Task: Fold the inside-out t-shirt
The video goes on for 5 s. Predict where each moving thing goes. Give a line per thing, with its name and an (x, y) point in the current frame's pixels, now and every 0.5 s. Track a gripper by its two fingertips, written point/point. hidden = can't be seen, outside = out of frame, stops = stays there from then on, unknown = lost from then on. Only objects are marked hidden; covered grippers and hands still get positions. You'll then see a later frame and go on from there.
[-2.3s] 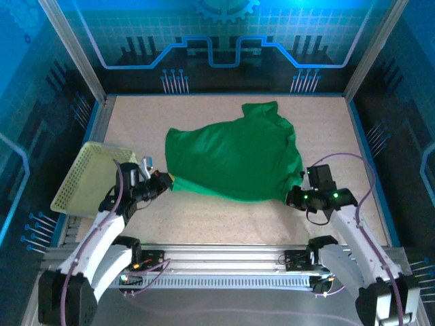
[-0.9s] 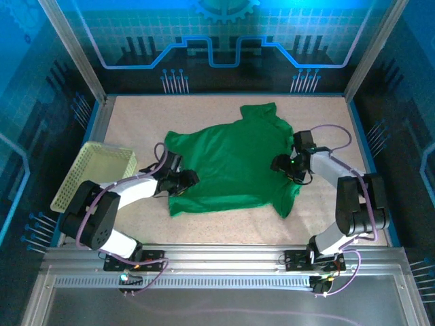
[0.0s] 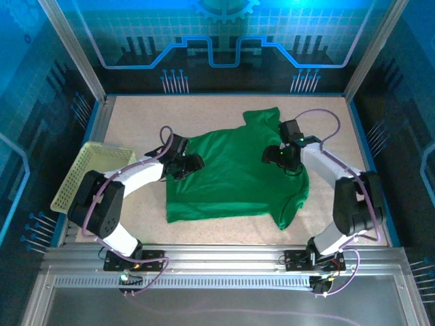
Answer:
green t-shirt: (239, 170) (239, 173) (238, 176) (238, 178) (238, 178) (238, 178) (239, 181) (239, 186) (240, 191) (240, 191) (240, 184)
robot's left gripper: (189, 172)/(201, 166) (189, 188)/(201, 182) (178, 143)/(193, 136) (161, 143)/(175, 140) (167, 147)/(175, 145) (171, 146)/(171, 146) (166, 148)/(166, 148) (164, 155)/(164, 155) stops
robot's right gripper: (267, 159)/(284, 165) (275, 186)/(292, 192) (273, 150)/(290, 157) (270, 151)/(287, 156) (269, 152)/(286, 157) (264, 132)/(279, 136) (278, 146)/(286, 150) (287, 156)/(298, 162) (281, 133)/(291, 137) (284, 136)/(291, 138) (288, 128)/(289, 129)

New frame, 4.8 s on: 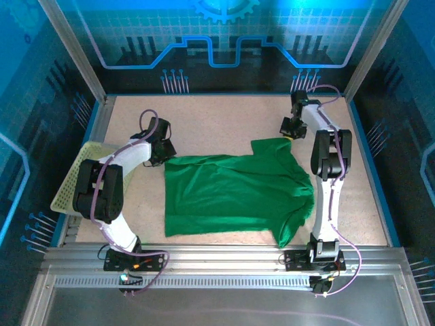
green t-shirt: (240, 191) (241, 173) (239, 152) (239, 140) (240, 142) (241, 143) (239, 111) (253, 146) (247, 149) (241, 151) (235, 154)
robot's left gripper: (166, 156)/(166, 156) (156, 146)/(156, 145) (132, 129)/(132, 128) (96, 113)/(96, 113) (131, 101)/(131, 101) (144, 121)/(144, 121) (118, 107)/(118, 107) (107, 98)/(107, 98) (147, 113)/(147, 113) (156, 121)/(157, 120) (156, 107)/(156, 107)
robot's right gripper: (287, 137)/(287, 137) (303, 90)/(303, 90) (329, 73)/(329, 73) (386, 81)/(387, 81) (354, 36)/(355, 36) (316, 66)/(317, 66) (368, 54)/(368, 54) (396, 46)/(397, 46) (317, 72)/(318, 72) (289, 79)/(289, 79) (286, 73)/(287, 73)

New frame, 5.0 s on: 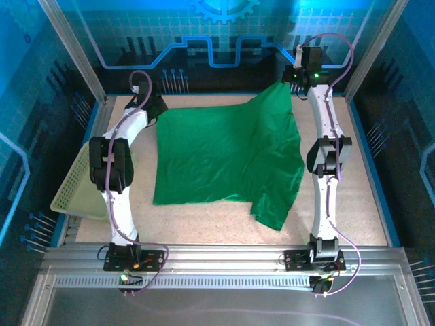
green t-shirt: (235, 154) (233, 153) (233, 160) (232, 166) (231, 168) (231, 168) (232, 168) (232, 168) stops
robot's left gripper: (156, 108)/(156, 107) (153, 111)/(153, 110) (155, 123)/(155, 123) (155, 138)/(155, 138) (149, 151)/(155, 145) (159, 127)/(167, 120) (164, 142)/(172, 136) (160, 146)/(169, 138) (170, 164)/(181, 156) (164, 185)/(175, 176) (159, 181)/(173, 171)
robot's right gripper: (286, 73)/(287, 73) (285, 80)/(285, 80) (290, 99)/(290, 99) (295, 131)/(295, 131) (291, 147)/(301, 152) (280, 118)/(290, 124) (277, 128)/(284, 134) (286, 122)/(294, 129) (282, 156)/(292, 163) (288, 174)/(297, 182) (294, 170)/(305, 177)

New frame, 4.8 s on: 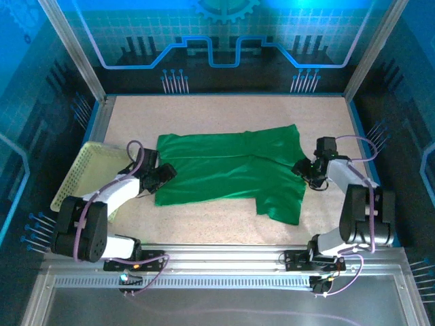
robot's left gripper: (160, 183)/(172, 174) (149, 193)/(163, 183) (151, 204)/(162, 196) (153, 207)/(158, 203) (154, 204)/(155, 204) (158, 195)/(158, 195) (153, 192)/(153, 192) (147, 191)/(148, 191) (148, 190)/(148, 189) (149, 189)/(149, 189) (154, 189)/(154, 189)
robot's right gripper: (295, 172)/(305, 180) (295, 193)/(307, 200) (297, 199)/(310, 206) (297, 201)/(310, 209) (293, 204)/(306, 211) (287, 213)/(302, 218) (285, 217)/(298, 221) (280, 219)/(293, 223) (277, 222)/(290, 227) (279, 222)/(285, 224) (296, 210)/(296, 211)

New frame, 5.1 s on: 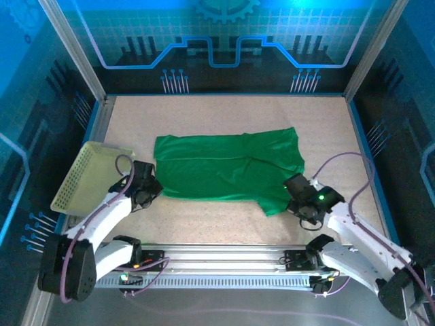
green t-shirt: (232, 168) (234, 174) (234, 168) (233, 160) (233, 159) (233, 159) (230, 159) stops
robot's left gripper: (155, 190)/(155, 190) (153, 203)/(153, 203) (155, 168)/(155, 168) (156, 152)/(156, 152) (152, 150)/(164, 143) (168, 158)/(181, 151) (161, 170)/(174, 162) (154, 169)/(170, 161) (149, 178)/(161, 172) (153, 178)/(161, 173) (153, 175)/(158, 173)
robot's right gripper: (300, 209)/(300, 209) (308, 210)/(308, 210) (304, 175)/(304, 175) (297, 145)/(297, 145) (287, 141)/(300, 143) (275, 158)/(288, 162) (292, 169)/(304, 176) (294, 164)/(306, 171) (290, 172)/(302, 179) stops

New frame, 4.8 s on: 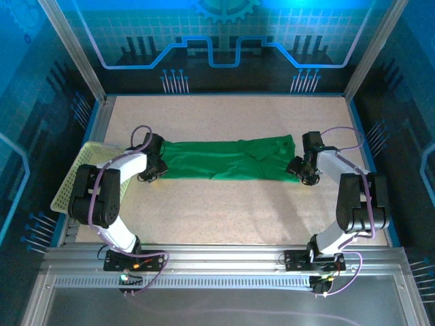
robot's left gripper: (153, 176)/(159, 173) (154, 175)/(157, 173) (152, 176)/(154, 175) (148, 179)/(151, 177) (146, 178)/(151, 175) (154, 180)/(160, 176) (152, 178)/(160, 173) (154, 177)/(160, 173) (153, 174)/(154, 173) (148, 176)/(152, 174) (153, 188)/(161, 184)
robot's right gripper: (291, 172)/(303, 179) (291, 175)/(300, 181) (303, 177)/(303, 178) (304, 175)/(305, 175) (305, 173)/(306, 173) stops

